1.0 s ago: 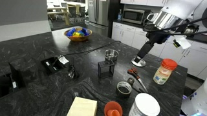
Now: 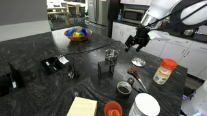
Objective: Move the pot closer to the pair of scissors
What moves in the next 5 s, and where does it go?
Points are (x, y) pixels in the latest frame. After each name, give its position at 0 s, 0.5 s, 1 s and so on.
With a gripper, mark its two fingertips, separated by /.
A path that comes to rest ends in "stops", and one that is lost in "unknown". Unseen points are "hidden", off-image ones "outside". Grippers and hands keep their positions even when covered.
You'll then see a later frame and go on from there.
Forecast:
small steel pot: (111, 56) (111, 56) (111, 56) (111, 56) (111, 56) (111, 56) (112, 55) (112, 54) (114, 53) (116, 52) (117, 54)
gripper: (136, 51)/(127, 51) (135, 50)/(124, 49) (134, 50)/(123, 49) (127, 54)/(117, 51) (121, 57)/(113, 52) (119, 60)/(113, 55) (117, 60)/(114, 57) (116, 58)/(116, 58) (117, 54)/(117, 54) (121, 56)/(121, 56) (123, 58)/(123, 58)

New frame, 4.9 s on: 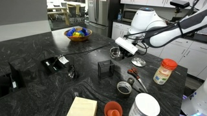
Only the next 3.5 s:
small steel pot: (117, 54) (118, 57) (119, 59) (121, 64) (120, 66) stops
gripper: (123, 58)/(122, 58) (125, 61)/(125, 61) (126, 61)/(125, 61) (128, 66)/(128, 66) (126, 66)/(125, 66) (127, 65)/(123, 65) (128, 65)/(122, 64) (130, 58)/(121, 56)

